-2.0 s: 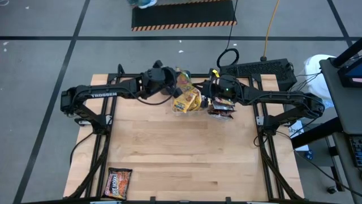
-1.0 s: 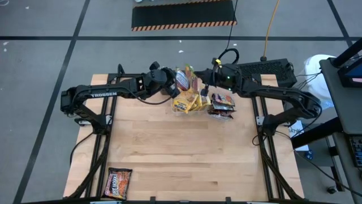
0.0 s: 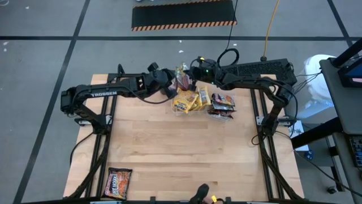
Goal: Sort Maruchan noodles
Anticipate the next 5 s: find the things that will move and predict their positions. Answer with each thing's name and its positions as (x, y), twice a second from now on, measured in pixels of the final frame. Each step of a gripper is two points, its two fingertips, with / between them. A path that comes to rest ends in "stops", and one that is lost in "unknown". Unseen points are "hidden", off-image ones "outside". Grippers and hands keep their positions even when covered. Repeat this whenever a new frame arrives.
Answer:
robot's left gripper: (172, 75)/(173, 76) (172, 75)/(173, 75) (166, 76)/(166, 76) (143, 97)/(143, 97) (134, 122)/(134, 122) (128, 137)/(129, 140) (126, 161)/(127, 164) (126, 165)/(127, 168) (126, 170)/(127, 172) (127, 171)/(127, 174) (129, 167)/(129, 170)
robot's right gripper: (184, 71)/(184, 71) (183, 74)/(183, 74) (180, 78)/(181, 74) (187, 79)/(187, 75) (206, 92)/(206, 87) (210, 99)/(211, 94) (210, 102)/(210, 97) (210, 102)/(210, 97) (210, 102)/(210, 97) (211, 99)/(211, 94) (211, 98)/(211, 93)

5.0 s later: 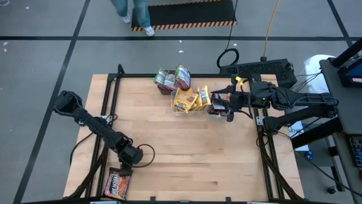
orange and black noodle packet: (117, 184) (117, 184) (117, 184) (117, 184) (117, 184) (117, 184) (121, 182) (138, 171) (165, 150) (184, 134) (198, 111)
robot's left gripper: (129, 167)/(129, 170) (129, 168)/(128, 171) (129, 170)/(128, 173) (128, 171)/(127, 174) (131, 172)/(131, 175) (131, 173)/(131, 175) (134, 174)/(134, 174) (148, 164)/(148, 164) (166, 145)/(166, 145) (183, 128)/(183, 128) (195, 107)/(195, 107)
robot's right gripper: (211, 98)/(211, 93) (211, 98)/(211, 93) (211, 98)/(211, 93) (211, 98)/(211, 93) (211, 98)/(211, 93) (211, 98)/(211, 93) (211, 98)/(211, 93) (216, 89)/(217, 84) (229, 84)/(231, 79) (242, 79)/(244, 74) (246, 82)/(248, 78)

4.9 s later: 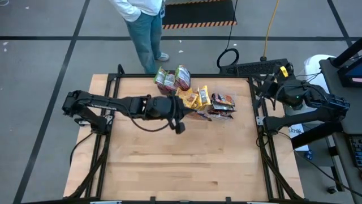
orange and black noodle packet: (197, 113) (201, 102) (207, 93) (219, 89) (226, 87) (226, 88) (225, 88) (222, 91) stops
robot's left gripper: (193, 111)/(193, 111) (197, 93)/(197, 93) (204, 81)/(204, 81) (226, 77)/(226, 77) (226, 73)/(226, 73) (227, 75)/(227, 75) (223, 80)/(223, 80) (220, 85)/(220, 85) (220, 86)/(220, 86) (222, 87)/(222, 88) (223, 86)/(223, 88)
robot's right gripper: (246, 82)/(248, 77) (246, 84)/(249, 79) (249, 83)/(251, 79) (252, 84)/(254, 79) (252, 84)/(254, 80) (252, 84)/(254, 80) (252, 84)/(254, 80) (252, 84)/(254, 80) (250, 85)/(253, 81) (243, 89)/(246, 84) (240, 92)/(243, 86)

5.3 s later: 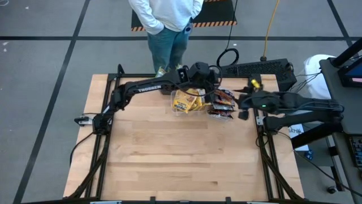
robot's left gripper: (220, 83)/(220, 86) (201, 83)/(202, 85) (196, 82)/(196, 84) (195, 82)/(196, 84) (194, 83)/(195, 85) (193, 83)/(194, 86) (193, 84)/(193, 86) (191, 85)/(192, 87) (191, 85)/(192, 87) (191, 84)/(191, 86) (178, 93)/(178, 95)
robot's right gripper: (232, 98)/(234, 91) (223, 94)/(224, 88) (221, 93)/(222, 87) (220, 88)/(220, 87) (220, 89)/(220, 89) (220, 94)/(220, 94) (220, 94)/(220, 94) (225, 94)/(225, 94) (228, 94)/(228, 93) (227, 93)/(229, 89) (231, 96)/(233, 92)

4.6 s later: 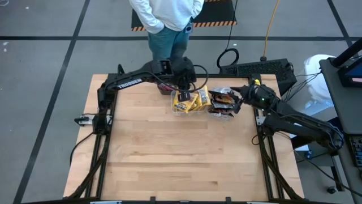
robot's left gripper: (190, 83)/(190, 85) (175, 97)/(175, 99) (171, 106)/(172, 108) (174, 106)/(174, 108) (177, 102)/(178, 103) (173, 103)/(174, 105) (171, 105)/(171, 107) (169, 104)/(169, 106) (167, 104)/(168, 105) (166, 95)/(167, 97) (158, 88)/(159, 90)
robot's right gripper: (227, 92)/(230, 88) (231, 96)/(234, 92) (232, 98)/(235, 94) (233, 98)/(236, 94) (233, 98)/(236, 94) (233, 98)/(236, 94) (233, 98)/(236, 95) (233, 98)/(236, 95) (233, 98)/(236, 95) (237, 96)/(241, 93) (237, 101)/(241, 99)

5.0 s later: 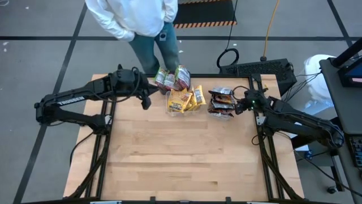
orange and black noodle packet: (222, 92) (221, 92) (215, 91) (211, 91) stops
clear tub of dark noodle packets: (222, 104) (221, 104) (215, 103) stops
robot's left gripper: (158, 88)/(159, 90) (159, 90)/(160, 92) (159, 91)/(160, 93) (159, 91)/(160, 93) (151, 92)/(152, 94) (135, 93)/(136, 96) (132, 106)/(132, 108) (133, 110)/(133, 113) (142, 114)/(142, 116) (144, 118)/(144, 120) (145, 120)/(145, 122)
robot's right gripper: (237, 101)/(241, 99) (234, 104)/(238, 102) (228, 100)/(231, 98) (223, 95)/(225, 93) (223, 86)/(226, 82) (238, 90)/(240, 85) (250, 93)/(253, 89) (258, 101)/(260, 97) (258, 102)/(261, 98) (257, 106)/(259, 102) (261, 106)/(263, 101)

